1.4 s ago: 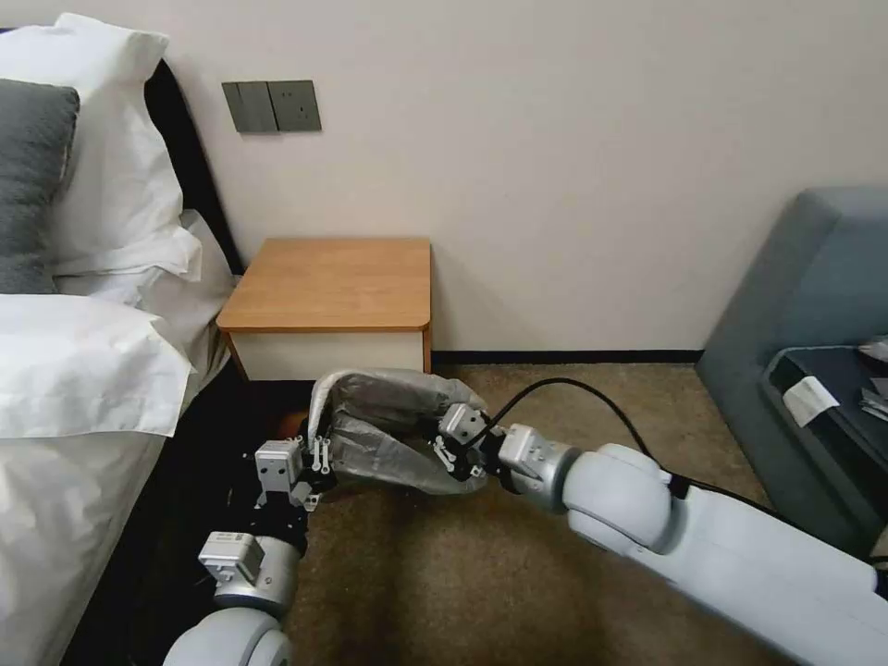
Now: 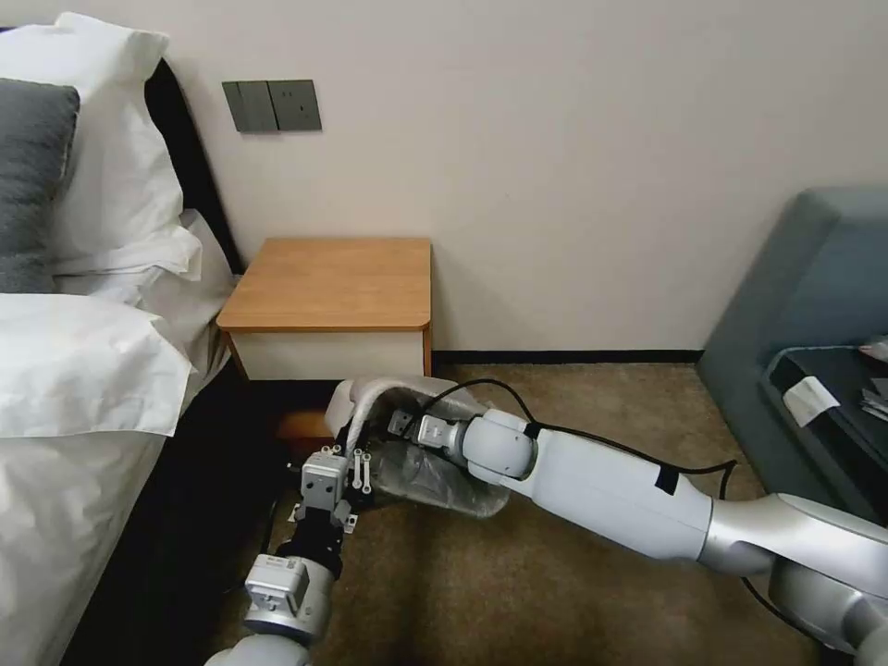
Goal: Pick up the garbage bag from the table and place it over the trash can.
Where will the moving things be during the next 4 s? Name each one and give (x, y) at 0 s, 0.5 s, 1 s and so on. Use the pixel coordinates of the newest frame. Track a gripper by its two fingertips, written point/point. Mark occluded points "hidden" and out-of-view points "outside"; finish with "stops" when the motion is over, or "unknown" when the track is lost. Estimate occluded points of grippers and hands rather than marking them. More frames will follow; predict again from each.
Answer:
green trash can: (418, 448) (416, 459) (414, 469) (413, 497) (425, 524) (432, 533) stops
translucent gray garbage bag: (415, 443) (414, 453) (414, 463) (413, 493) (425, 521) (432, 530) stops
robot's left gripper: (361, 411)/(368, 413) (343, 411)/(349, 412) (334, 432)/(340, 431) (343, 480)/(348, 478) (353, 500)/(358, 498) (363, 513)/(367, 511) (351, 522)/(381, 507) (331, 509)/(386, 490) (296, 455)/(356, 451)
robot's right gripper: (391, 432)/(391, 432) (382, 438)/(382, 438) (415, 417)/(415, 417) (491, 349)/(464, 365) (529, 347)/(481, 353) (532, 341)/(483, 351) (527, 345)/(479, 354) (526, 349)/(476, 360) (584, 400)/(522, 409)

